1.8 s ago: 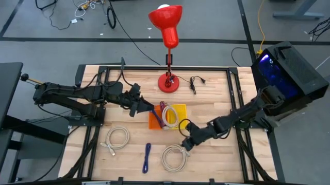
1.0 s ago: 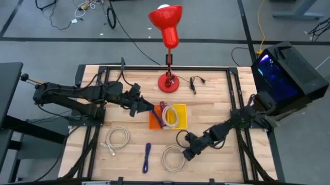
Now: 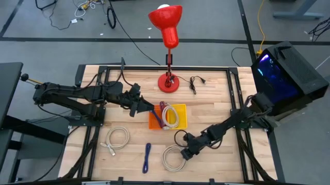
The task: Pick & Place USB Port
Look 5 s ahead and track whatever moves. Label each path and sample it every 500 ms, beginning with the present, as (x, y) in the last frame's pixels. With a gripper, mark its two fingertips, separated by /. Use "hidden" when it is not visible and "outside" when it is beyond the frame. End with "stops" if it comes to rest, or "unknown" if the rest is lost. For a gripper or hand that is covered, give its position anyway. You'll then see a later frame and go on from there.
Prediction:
large beige coiled cable: (174, 158) (175, 157) (176, 154) (176, 137) (173, 119) (173, 115) (173, 114) (174, 114) stops
robot's left gripper: (154, 106)/(154, 108) (154, 107)/(154, 109) (154, 107)/(154, 109) (154, 107)/(154, 109) (154, 106)/(154, 108) (154, 106)/(154, 108) (154, 106)/(154, 108) (154, 106)/(154, 108) (154, 106)/(154, 108) (154, 107)/(154, 109) (148, 114)/(148, 116)
robot's right gripper: (184, 157)/(187, 155) (184, 156)/(185, 156) (184, 150)/(184, 150) (187, 133)/(187, 133) (181, 115)/(182, 115) (182, 112)/(182, 111) (182, 111)/(183, 110) (181, 111)/(184, 109) (185, 107)/(190, 105) (170, 106)/(173, 104) (173, 132)/(174, 129)

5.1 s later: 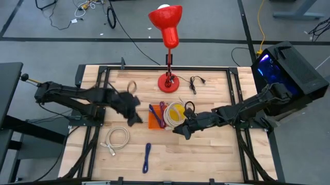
blue bundled cable: (147, 158) (147, 158) (147, 158) (147, 158) (147, 158) (147, 158) (147, 158) (154, 158) (161, 157) (164, 151) (161, 134)
robot's left gripper: (142, 120)/(143, 122) (143, 135)/(145, 137) (145, 153)/(148, 154) (142, 156)/(147, 158) (142, 155)/(147, 158) (142, 159)/(148, 162) (146, 157)/(152, 159) (148, 159)/(149, 159) (157, 157)/(157, 157) (163, 154)/(163, 154) (162, 135)/(162, 135)
robot's right gripper: (173, 130)/(174, 128) (174, 122)/(175, 119) (178, 125)/(178, 122) (179, 125)/(179, 121) (179, 124)/(179, 120) (179, 124)/(179, 121) (179, 124)/(179, 121) (178, 124)/(179, 120) (178, 124)/(179, 120) (179, 122)/(180, 118) (181, 120)/(182, 116)

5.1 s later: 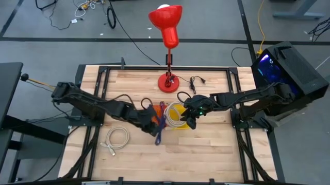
blue bundled cable: (160, 131) (153, 113) (151, 107) (152, 107) (155, 112) (156, 114) stops
robot's left gripper: (159, 132)/(159, 132) (150, 114)/(150, 114) (149, 108)/(149, 108) (151, 108)/(151, 108) (155, 114)/(155, 114) (156, 117)/(156, 117) (156, 116)/(158, 116) (166, 113)/(168, 114) (136, 104)/(139, 107) (126, 117)/(129, 120) (117, 129)/(120, 132)

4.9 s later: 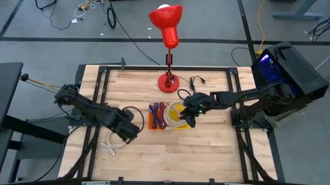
white coiled USB cable: (116, 140) (116, 140) (116, 140) (116, 140) (116, 140) (116, 140) (116, 140) (116, 139) (116, 138) (124, 134) (138, 124)
robot's left gripper: (119, 128)/(122, 130) (113, 142)/(116, 145) (115, 148)/(117, 152) (111, 147)/(113, 150) (116, 147)/(117, 150) (119, 144)/(121, 148) (123, 145)/(125, 149) (123, 144)/(125, 149) (121, 144)/(124, 148) (132, 146)/(133, 147) (146, 134)/(146, 135)
robot's right gripper: (180, 118)/(181, 115) (176, 122)/(177, 118) (172, 118)/(173, 115) (172, 119)/(173, 116) (172, 119)/(173, 116) (172, 119)/(173, 116) (172, 119)/(173, 116) (172, 119)/(173, 116) (172, 118)/(173, 115) (172, 111)/(173, 109) (185, 100)/(185, 100)

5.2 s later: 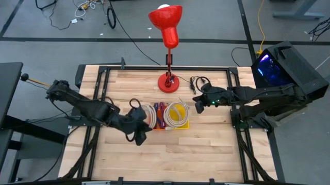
white coiled USB cable: (145, 118) (154, 105) (170, 104) (175, 105) (180, 106) (182, 108) (182, 108) (181, 107) (178, 108) (176, 112) (176, 114)
robot's left gripper: (151, 128)/(151, 129) (161, 113)/(162, 114) (176, 111)/(177, 112) (184, 105)/(184, 106) (190, 103)/(190, 104) (191, 114)/(192, 114) (189, 113)/(190, 113) (189, 109)/(190, 110) (183, 111)/(184, 111) (184, 115)/(185, 116) (185, 116)/(186, 117)
robot's right gripper: (193, 99)/(193, 99) (204, 100)/(204, 100) (209, 98)/(209, 97) (210, 92)/(210, 92) stops

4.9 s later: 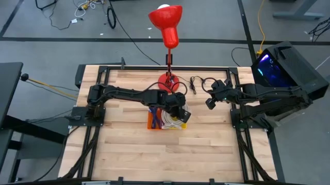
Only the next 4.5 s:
white coiled USB cable: (176, 114) (177, 113) (181, 112) (188, 111) (196, 113) stops
robot's left gripper: (185, 116)/(186, 117) (186, 116)/(187, 117) (188, 114)/(190, 115) (189, 112)/(192, 114) (197, 108)/(199, 109) (202, 103)/(203, 104) (202, 99)/(203, 100) (188, 85)/(189, 87) (186, 87)/(187, 90) (186, 89)/(187, 91)
robot's right gripper: (208, 91)/(208, 91) (208, 91)/(208, 91) (208, 91)/(208, 91) (209, 92)/(209, 91) (210, 103)/(210, 103) (200, 117)/(201, 114) (194, 120)/(195, 116) (194, 119)/(195, 115) (192, 120)/(194, 117) (192, 122)/(194, 118)

